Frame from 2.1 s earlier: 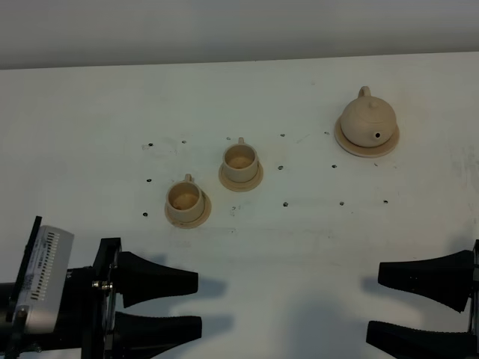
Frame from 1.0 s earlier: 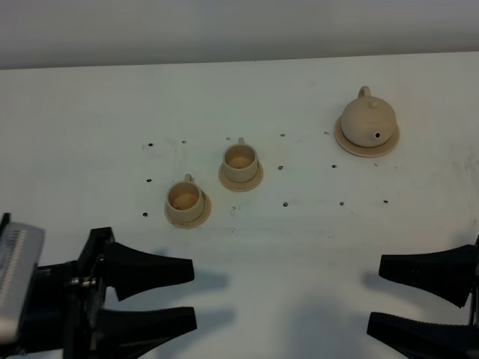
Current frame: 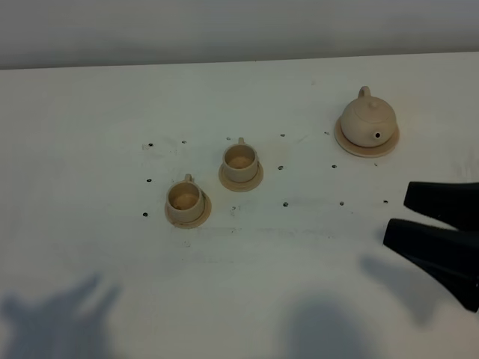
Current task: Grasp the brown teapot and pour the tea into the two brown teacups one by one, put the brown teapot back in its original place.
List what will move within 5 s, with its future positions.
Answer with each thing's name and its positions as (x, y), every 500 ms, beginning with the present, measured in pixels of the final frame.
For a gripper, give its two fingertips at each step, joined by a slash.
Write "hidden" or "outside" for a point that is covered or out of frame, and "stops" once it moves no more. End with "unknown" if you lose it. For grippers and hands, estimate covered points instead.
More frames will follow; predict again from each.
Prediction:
right gripper: (407, 194)/(387, 232) (417, 187)/(392, 224) (429, 179)/(400, 210) (435, 141)/(405, 171) (420, 139)/(392, 162) (414, 122)/(386, 140) (406, 89)/(378, 97) (345, 78)/(313, 76) (332, 51)/(300, 46) (329, 29)/(299, 26) (344, 31)/(317, 26)

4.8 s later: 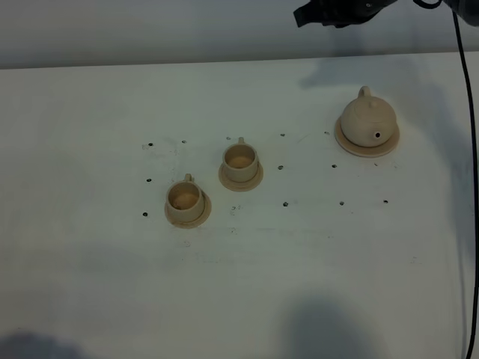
right gripper: (325, 21)/(296, 19) (352, 48)/(325, 40) (351, 73)/(324, 64) (352, 83)/(325, 77) (358, 84)/(329, 79) (364, 85)/(334, 82) (371, 80)/(339, 78) (375, 82)/(341, 79) (383, 85)/(347, 82) (391, 89)/(353, 86) (396, 91)/(356, 87)

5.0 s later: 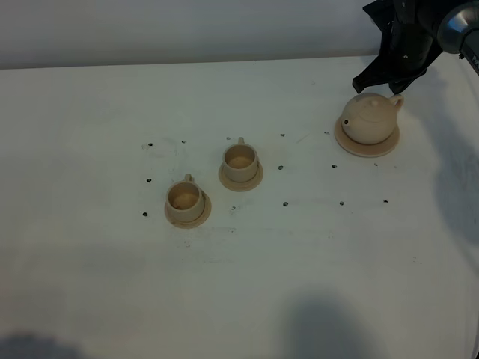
right gripper: (396, 91)/(356, 87) (397, 91)/(356, 86) (398, 91)/(357, 87) (400, 96)/(357, 90) (402, 102)/(358, 96) (405, 87)/(364, 84) (399, 58)/(385, 73) (407, 74)/(411, 90) (418, 83)/(429, 99) (418, 91)/(425, 102) (410, 108)/(416, 121)

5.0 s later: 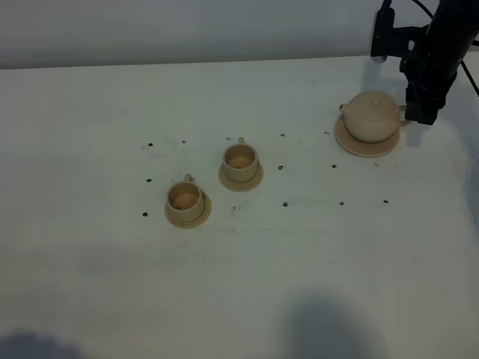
brown teapot: (373, 117) (373, 117) (373, 117) (373, 117) (373, 117) (373, 117) (371, 116) (370, 117) (368, 117) (363, 113) (356, 111)
right gripper: (410, 108)/(416, 121) (409, 107)/(415, 120) (403, 104)/(409, 118) (398, 110)/(404, 126) (397, 110)/(403, 125) (398, 112)/(402, 124) (397, 115)/(400, 122) (396, 117)/(398, 123) (396, 116)/(398, 122) (392, 112)/(395, 118) (385, 112)/(388, 117)

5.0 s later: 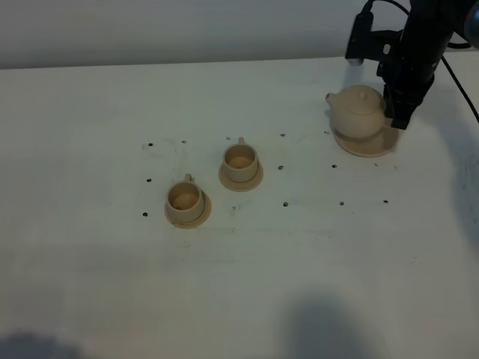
brown teapot: (359, 112) (313, 104) (250, 122) (238, 153) (217, 184) (230, 198) (230, 203) (225, 202) (226, 198) (226, 191) (225, 187)
right gripper: (389, 112)/(391, 118) (341, 105)/(343, 111) (279, 124)/(281, 130) (268, 157)/(269, 162) (250, 189)/(251, 195) (262, 203)/(263, 209) (263, 208)/(264, 214) (258, 208)/(260, 214) (259, 201)/(260, 207) (259, 190)/(260, 196) (257, 183)/(259, 189)

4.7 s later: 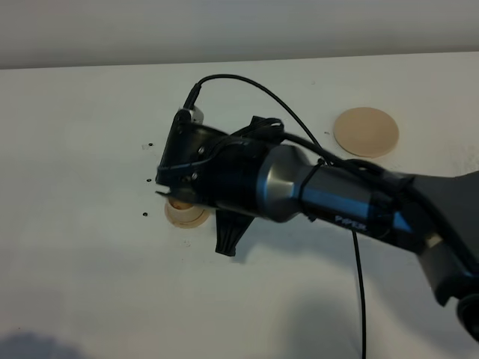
brown teapot: (226, 188) (225, 186) (223, 184) (223, 180) (222, 175) (222, 168) (223, 166) stops
right gripper: (258, 185)/(260, 191) (257, 181)/(258, 187) (255, 177)/(256, 183) (254, 170)/(255, 176) (253, 162)/(255, 168) (254, 154)/(256, 160) (256, 151)/(258, 157) (256, 146)/(258, 152) (255, 143)/(257, 149) (253, 141)/(256, 147) (250, 137)/(254, 142)

